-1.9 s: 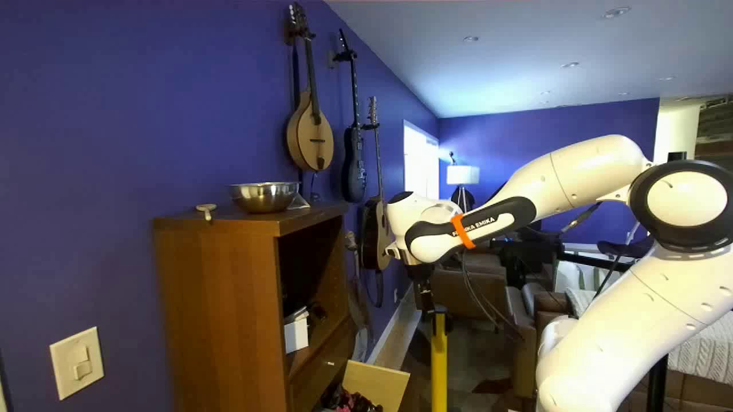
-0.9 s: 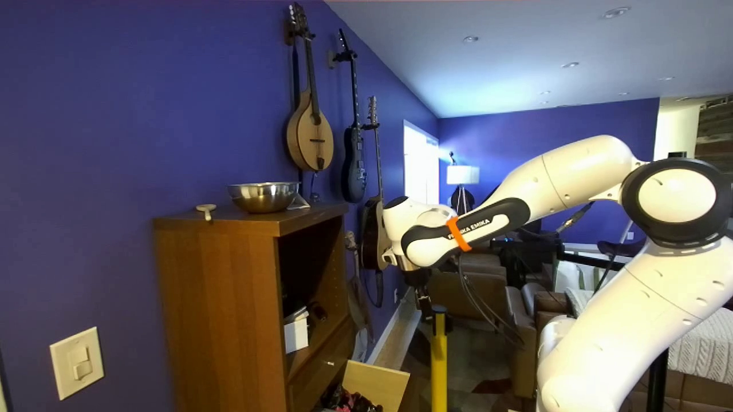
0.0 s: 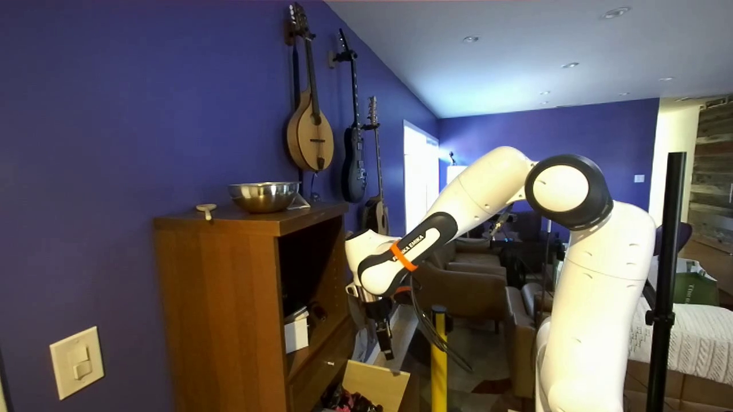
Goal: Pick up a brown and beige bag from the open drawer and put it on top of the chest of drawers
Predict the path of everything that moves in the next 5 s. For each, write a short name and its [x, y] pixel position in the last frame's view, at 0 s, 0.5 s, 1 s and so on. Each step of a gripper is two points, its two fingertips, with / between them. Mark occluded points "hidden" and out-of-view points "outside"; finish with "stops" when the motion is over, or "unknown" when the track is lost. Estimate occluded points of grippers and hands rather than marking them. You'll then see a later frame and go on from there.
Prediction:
brown and beige bag: hidden hidden hidden hidden hidden hidden hidden hidden [347, 410] [355, 409] [363, 397]
gripper: [389, 337]/[390, 357] [377, 363]/[372, 376] [378, 392]/[373, 404] [370, 400]/outside [360, 407]/outside outside outside outside outside [376, 411]/[375, 411] [387, 393]/[387, 392]

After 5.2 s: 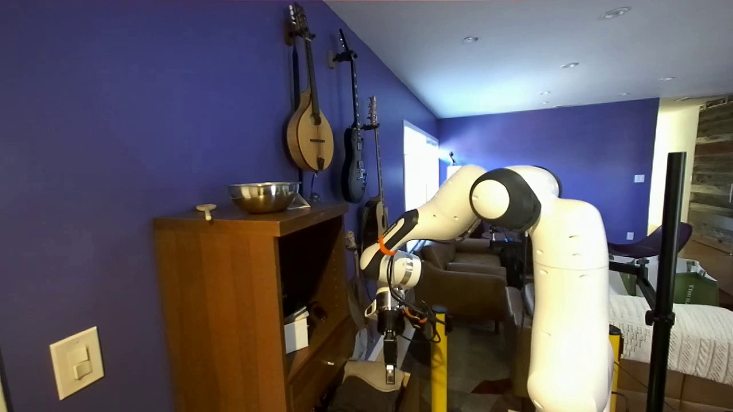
brown and beige bag: [366, 391] [370, 374] [365, 362] [370, 360] [372, 346] [376, 345] [381, 360] [381, 337] [378, 287] [375, 247] [385, 211]
gripper: [392, 385]/[391, 384] [395, 366]/[395, 365] [389, 358]/[388, 358] [387, 364]/[387, 364] [390, 342]/[390, 342] [402, 346]/[402, 346] [415, 355]/[417, 354] [412, 340]/[413, 339] [410, 287]/[411, 287] [390, 259]/[389, 260] [393, 225]/[392, 225]

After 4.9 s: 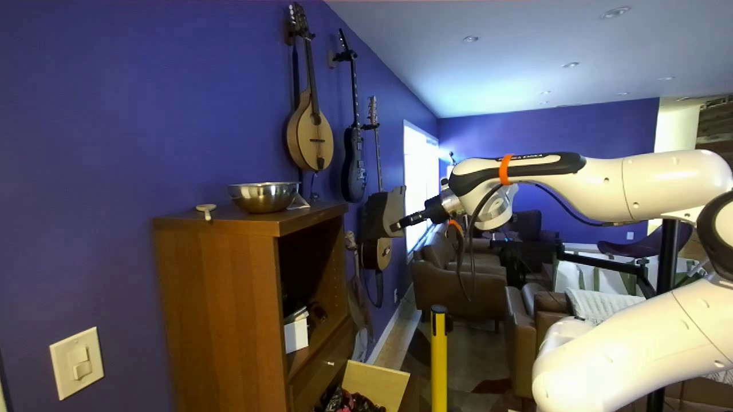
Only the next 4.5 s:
brown and beige bag: [384, 214] [390, 190] [376, 190] [368, 167] [357, 168] [345, 175] [333, 183] [325, 187] [318, 191] [312, 195]
gripper: [393, 229]/[392, 230] [395, 206]/[393, 207] [381, 211]/[379, 211] [372, 174]/[371, 174] [367, 175]/[366, 174] [343, 189]/[341, 188] [336, 190]/[334, 189] [326, 194]/[324, 192] [318, 197]/[316, 196] [333, 192]/[319, 188]

